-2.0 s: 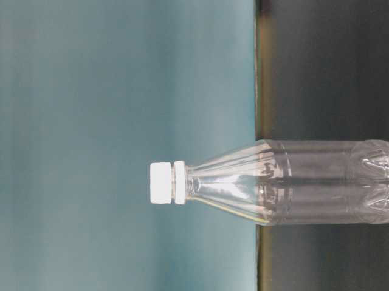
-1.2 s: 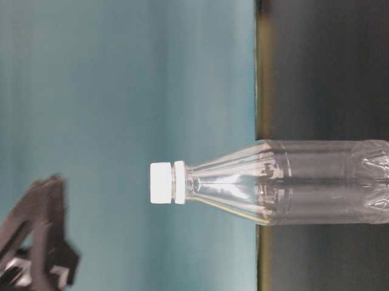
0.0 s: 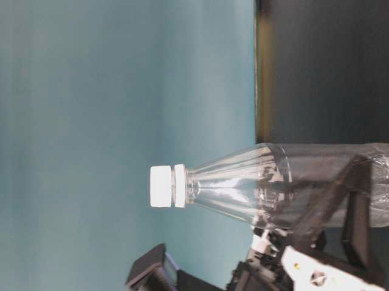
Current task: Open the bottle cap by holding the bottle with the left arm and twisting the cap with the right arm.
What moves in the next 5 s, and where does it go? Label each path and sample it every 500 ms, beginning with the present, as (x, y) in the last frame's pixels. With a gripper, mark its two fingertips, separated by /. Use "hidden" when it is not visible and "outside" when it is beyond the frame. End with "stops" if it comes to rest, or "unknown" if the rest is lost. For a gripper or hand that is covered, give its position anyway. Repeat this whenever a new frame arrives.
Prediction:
left gripper: outside outside (48, 120)/(94, 83) (99, 198)/(124, 157) (134, 199)/(150, 161) (163, 198)/(170, 166) (166, 190)/(167, 176) (168, 176)/(166, 190) (168, 164)/(163, 191) (169, 166)/(163, 191) (160, 150)/(161, 179)
right gripper: (365, 157)/(305, 180) (381, 157)/(317, 176) (383, 155)/(317, 176) (385, 156)/(318, 177) (385, 156)/(319, 177) (386, 157)/(319, 177) (385, 156)/(319, 176) (387, 155)/(320, 176) (388, 152)/(321, 173) (388, 152)/(322, 173) (388, 159)/(325, 178)

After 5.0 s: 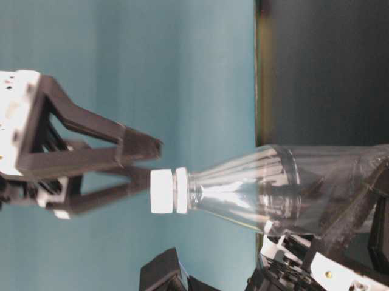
white bottle cap: (162, 192) (162, 185) (162, 185) (162, 185) (161, 184) (161, 184) (161, 188) (161, 186) (161, 186) (162, 189) (162, 191)
left gripper: (161, 149)/(162, 179) (90, 219)/(116, 174) (128, 227)/(147, 163) (150, 212)/(160, 166) (161, 195)/(163, 172) (172, 179)/(167, 178) (174, 169)/(164, 196) (177, 161)/(165, 198) (178, 161)/(165, 198) (170, 130)/(157, 191) (107, 104)/(105, 142)
right gripper: (388, 159)/(325, 178) (388, 156)/(326, 175) (388, 155)/(326, 175) (388, 155)/(327, 174) (388, 156)/(327, 174) (388, 156)/(327, 174) (388, 162)/(331, 174) (388, 161)/(331, 172) (388, 161)/(331, 172) (388, 164)/(331, 174) (388, 165)/(332, 176)

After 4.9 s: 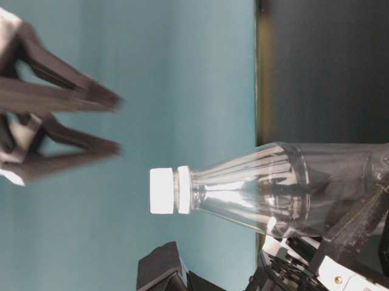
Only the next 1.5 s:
left gripper: (120, 102)/(120, 149) (50, 113)/(41, 114) (67, 88)/(59, 89) (83, 64)/(76, 64)

